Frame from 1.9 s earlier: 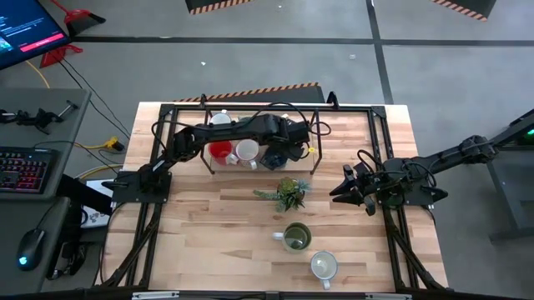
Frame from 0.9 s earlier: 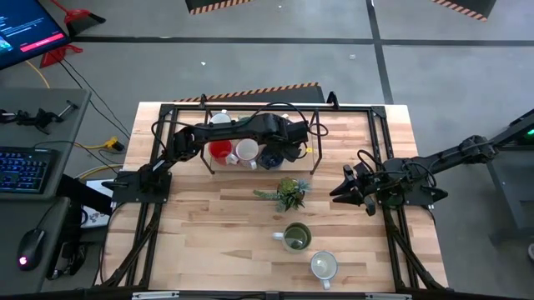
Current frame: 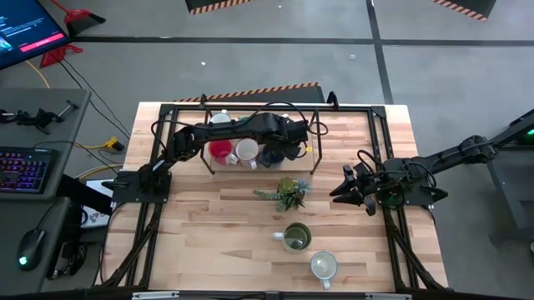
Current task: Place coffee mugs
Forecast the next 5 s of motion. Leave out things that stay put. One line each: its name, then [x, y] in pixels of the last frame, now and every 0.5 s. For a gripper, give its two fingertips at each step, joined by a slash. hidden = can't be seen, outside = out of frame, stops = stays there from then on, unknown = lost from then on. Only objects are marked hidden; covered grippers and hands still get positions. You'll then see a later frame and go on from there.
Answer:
robot's left gripper: [280, 144]/[278, 147] [279, 140]/[277, 144] [282, 134]/[280, 138] [277, 137]/[274, 141] [263, 171]/[262, 177] [241, 220]/[239, 225] [203, 216]/[203, 221] [217, 223]/[217, 228] [225, 220]/[225, 225] stops
robot's right gripper: [333, 200]/[331, 196] [333, 200]/[331, 196] [333, 200]/[331, 196] [333, 200]/[331, 196] [333, 201]/[330, 197] [334, 206]/[332, 202] [335, 207]/[333, 203] [332, 201]/[331, 199] [328, 199]/[328, 195] [310, 221]/[311, 216] [300, 227]/[301, 221]

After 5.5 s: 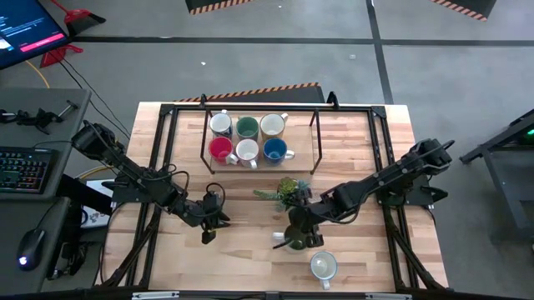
white mug with olive green interior: [295, 238] [295, 238] [295, 238] [295, 238] [295, 238] [294, 236] [283, 227] [270, 212] [273, 195] [277, 173] [290, 133]
robot's right gripper: [295, 226]/[294, 220] [292, 232]/[290, 226] [288, 232]/[286, 227] [289, 230]/[287, 225] [289, 231]/[287, 226] [288, 227]/[286, 223] [282, 220]/[282, 220] [271, 203]/[271, 203] [273, 186]/[273, 186] [285, 160]/[285, 160] [297, 122]/[297, 122]

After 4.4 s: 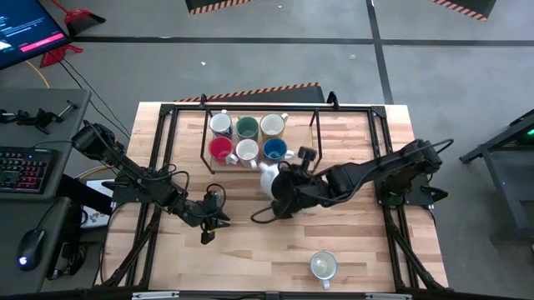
white mug with olive green interior: [275, 181] [287, 140] [300, 104] [300, 106] [299, 113] [300, 117] [299, 120] [298, 123] [298, 124] [297, 127] [297, 129]
robot's right gripper: [281, 169]/[281, 169] [294, 131]/[294, 131] [308, 96]/[308, 96] [306, 93]/[306, 93] [303, 102]/[303, 102] [306, 106]/[306, 106] [305, 109]/[305, 109] [304, 112]/[304, 112] [304, 115]/[304, 115] [303, 117]/[303, 117] [302, 121]/[302, 121]

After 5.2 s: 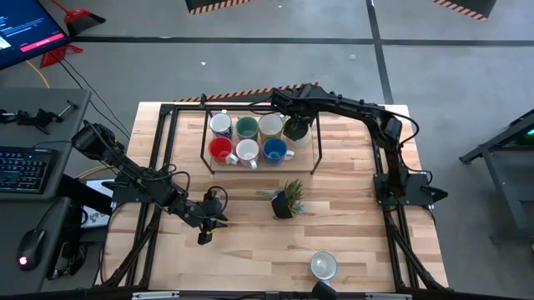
robot's left gripper: [227, 221]/[227, 226] [227, 222]/[227, 226] [227, 222]/[227, 226] [227, 222]/[227, 226] [227, 221]/[227, 226] [227, 221]/[227, 226] [234, 219]/[234, 223] stops
robot's right gripper: [302, 122]/[302, 122] [303, 125]/[303, 125] [303, 124]/[304, 122] [302, 124]/[304, 121] [305, 118]/[307, 115] [309, 148]/[311, 144] [300, 195]/[302, 191] [292, 207]/[294, 204] [290, 205]/[292, 202] [277, 207]/[279, 204] [268, 218]/[270, 215]

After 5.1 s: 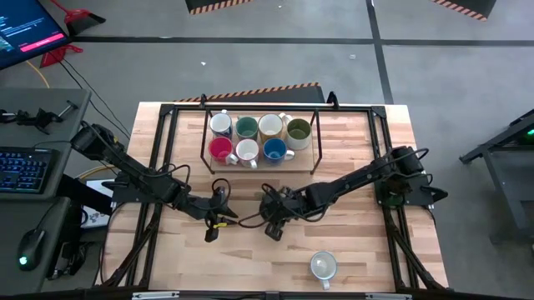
potted succulent plant: [276, 203] [265, 205] stops
robot's left gripper: [237, 219]/[237, 223] [237, 218]/[237, 223] [236, 222]/[235, 226] [227, 228]/[226, 232] [210, 238]/[210, 242] [239, 244]/[238, 248] [253, 244]/[252, 248] [252, 248]/[251, 252] [251, 251]/[250, 255] stops
robot's right gripper: [266, 218]/[268, 215] [257, 216]/[258, 212] [280, 204]/[281, 200] [337, 211]/[338, 206] [366, 240]/[366, 236] [344, 250]/[343, 246] [337, 253]/[336, 249] [328, 260]/[327, 255] [319, 260]/[319, 255] [319, 254]/[319, 249] [321, 255]/[320, 250]

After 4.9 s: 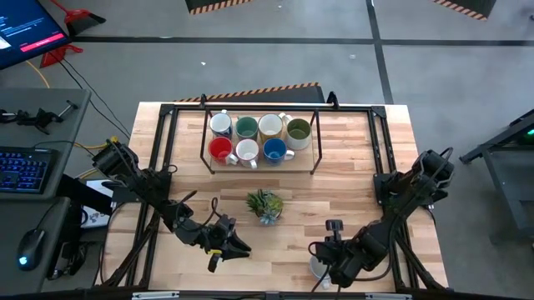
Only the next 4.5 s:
pale gray-white mug: [324, 268] [324, 268] [324, 268] [317, 240] [306, 193] [300, 165] [300, 161] [301, 156] stops
robot's right gripper: [322, 254]/[321, 249] [319, 256]/[319, 252] [314, 252]/[314, 251] [311, 226]/[311, 226] [297, 168]/[297, 168] [295, 157]/[295, 157] [298, 153]/[298, 153] [299, 149]/[299, 149] stops

